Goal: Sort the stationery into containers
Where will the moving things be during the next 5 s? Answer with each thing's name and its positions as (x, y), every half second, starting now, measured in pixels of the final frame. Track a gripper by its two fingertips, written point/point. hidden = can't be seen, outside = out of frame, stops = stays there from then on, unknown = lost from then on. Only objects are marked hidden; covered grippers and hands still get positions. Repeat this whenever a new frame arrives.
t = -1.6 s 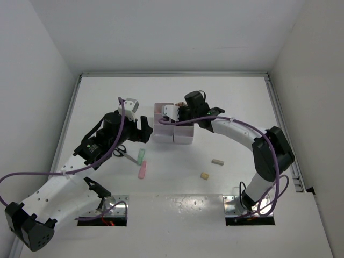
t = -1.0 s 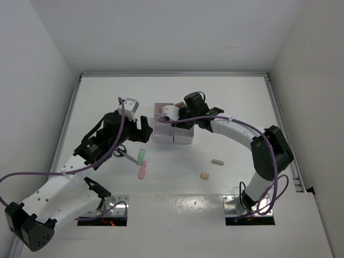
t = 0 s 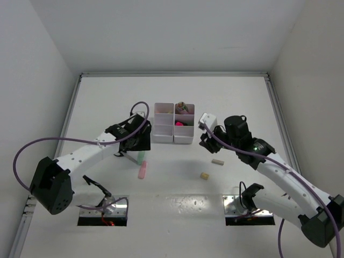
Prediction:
robot's left gripper: (136, 148)/(148, 148) (136, 156)/(147, 156) (140, 154)/(145, 154) (144, 145)/(149, 145) (161, 120)/(166, 119) (159, 113)/(164, 110) (160, 114)/(164, 111) (161, 116)/(165, 113) (161, 115)/(168, 110) (156, 119)/(163, 114) (145, 163)/(157, 161)
robot's right gripper: (200, 143)/(203, 138) (205, 135)/(205, 135) (206, 136)/(206, 135) (202, 140)/(210, 130) (206, 136)/(207, 135) (207, 136)/(208, 135) (207, 136)/(208, 135) (208, 135)/(209, 134) (208, 135)/(209, 134) (203, 142)/(213, 129) (203, 144)/(210, 134)

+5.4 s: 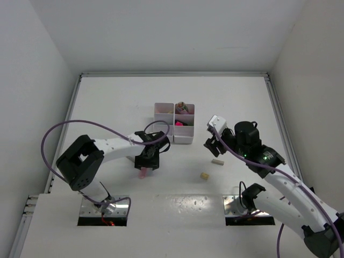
pale pink highlighter: (144, 170) (144, 170) (142, 170) (144, 171) (158, 138) (162, 121) hidden hidden hidden hidden hidden
robot's left gripper: (142, 169)/(153, 169) (141, 165)/(151, 165) (140, 166)/(148, 166) (144, 166)/(148, 166) (157, 128)/(161, 128) (155, 110)/(158, 108) (157, 111)/(160, 108) (157, 113)/(163, 107) (143, 121)/(154, 112) (114, 141)/(116, 138) (121, 145)/(125, 141)
robot's right gripper: (204, 144)/(211, 134) (204, 144)/(211, 133) (204, 144)/(212, 133) (204, 144)/(212, 133) (209, 138)/(209, 138) (209, 137)/(209, 137) (209, 137)/(210, 137) (209, 137)/(210, 137) (206, 142)/(214, 132) (208, 139)/(212, 135) (208, 139)/(212, 135)

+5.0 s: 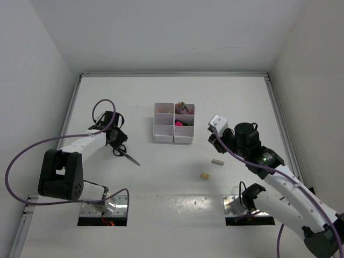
black-handled scissors: (125, 154) (125, 154) (124, 153) (121, 150) (133, 138) (151, 126) (164, 119) (165, 124) (166, 130) (164, 133) (159, 133)
robot's left gripper: (121, 145)/(125, 141) (122, 146)/(126, 142) (122, 144)/(125, 141) (123, 142)/(123, 142) (139, 113)/(139, 113) (156, 103)/(156, 103) (167, 103)/(167, 103) (167, 106)/(167, 106) (168, 113)/(170, 112) (167, 118)/(173, 116) (156, 112)/(174, 111)
robot's right gripper: (208, 139)/(212, 135) (209, 139)/(212, 135) (209, 138)/(213, 134) (210, 138)/(213, 134) (211, 136)/(211, 136) (211, 137)/(211, 136) (211, 137)/(212, 137) (211, 137)/(212, 137) (211, 137)/(212, 137) (208, 142)/(216, 132) (213, 160)/(218, 149)

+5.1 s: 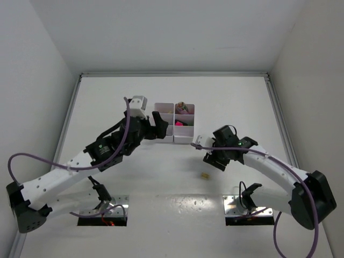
robot's left gripper: (150, 120)/(167, 122) (143, 131)/(159, 135) (143, 130)/(159, 135) (144, 131)/(160, 136) (145, 132)/(162, 137) (150, 135)/(163, 139) (154, 137)/(155, 137) (136, 133)/(152, 135) stops
robot's right gripper: (215, 166)/(219, 154) (216, 167)/(219, 158) (218, 163)/(218, 161) (202, 143)/(203, 142) (186, 131)/(187, 129) (182, 131)/(183, 126) (188, 129)/(188, 128) (207, 171)/(209, 162) (204, 179)/(205, 169) (203, 176)/(205, 168) (197, 160)/(197, 158)

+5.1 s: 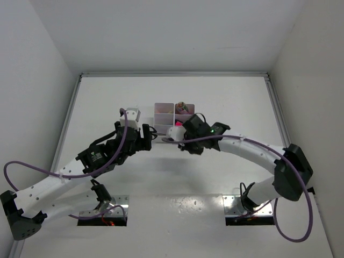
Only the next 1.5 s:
robot's right gripper: (191, 151)/(192, 149) (177, 132)/(178, 129) (178, 131)/(180, 126) (180, 133)/(185, 120)

